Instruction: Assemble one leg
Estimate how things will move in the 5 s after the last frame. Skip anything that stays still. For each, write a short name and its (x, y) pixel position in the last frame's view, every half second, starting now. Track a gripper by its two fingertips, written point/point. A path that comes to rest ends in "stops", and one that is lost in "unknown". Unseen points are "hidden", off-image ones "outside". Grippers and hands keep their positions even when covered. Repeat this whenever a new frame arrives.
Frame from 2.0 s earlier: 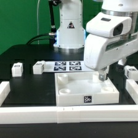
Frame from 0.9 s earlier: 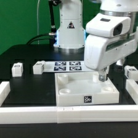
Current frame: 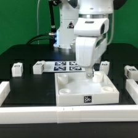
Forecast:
white square tabletop: (85, 89) (85, 89) (85, 89) (85, 89) (86, 89) (87, 90) (100, 93) (102, 94) stops
gripper: (91, 77)/(97, 70) (84, 76)/(82, 69) (86, 83)/(83, 75) (85, 82)/(84, 76) (85, 79)/(84, 79) (89, 81)/(89, 80) (99, 85)/(99, 84) (101, 86)/(100, 83) (102, 88)/(99, 80) (102, 88)/(100, 80) (106, 69)/(105, 64)

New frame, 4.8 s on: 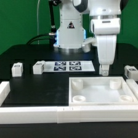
gripper: (105, 76)/(103, 70) (105, 70)/(105, 65) (100, 69)/(112, 65) (107, 66)/(126, 64) (116, 65)/(137, 63) (114, 64)/(134, 63) (115, 64)/(135, 64) (120, 67)/outside (118, 72)/(137, 71) (123, 72)/(134, 71) (124, 71)/(133, 71)

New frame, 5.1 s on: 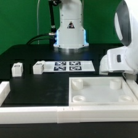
white table leg with tags: (130, 73) (131, 63) (132, 56) (131, 52) (131, 54) (131, 59) (131, 63) (130, 70) (127, 74) (128, 77) (129, 80)
gripper: (124, 71)/(133, 71) (124, 57)/(133, 56) (127, 55)/(136, 55) (125, 52)/(135, 51) (125, 57)/(136, 55) (126, 61)/(137, 59) (125, 67)/(136, 65) (122, 74)/(134, 72) (118, 78)/(130, 77) (118, 82)/(130, 80) (121, 83)/(132, 82)

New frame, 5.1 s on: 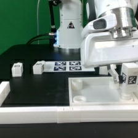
white square tabletop: (103, 94) (102, 94) (102, 94) (102, 94) (102, 94) (102, 94) (102, 94) (102, 94) (103, 94) (105, 94) (106, 94)
white table leg with tags: (129, 80) (130, 83) (130, 84) (130, 84) (130, 84) (130, 84) (130, 84) (128, 83) (129, 84) stops
gripper: (121, 83)/(132, 82) (122, 86)/(132, 84) (118, 86)/(135, 84) (115, 87)/outside (116, 79)/outside (114, 85)/outside (116, 84)/outside (123, 82)/(134, 80) (122, 82)/(135, 81) (123, 80)/(135, 83) (124, 80)/(133, 84)

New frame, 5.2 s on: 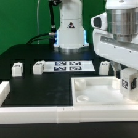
gripper: (122, 79)/(135, 85) (114, 80)/outside (117, 83)/outside (122, 85)/outside (125, 83)/outside (127, 82)/outside (126, 81)/outside (120, 83)/outside (119, 85)/outside (120, 86)/outside (125, 84)/outside

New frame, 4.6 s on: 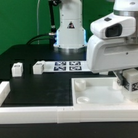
gripper: (123, 85)/outside (125, 84)/outside (128, 82)/(137, 87) (127, 81)/outside (122, 81)/outside (120, 84)/outside (127, 84)/outside (127, 83)/outside (127, 83)/(136, 87) (124, 82)/outside (116, 84)/outside

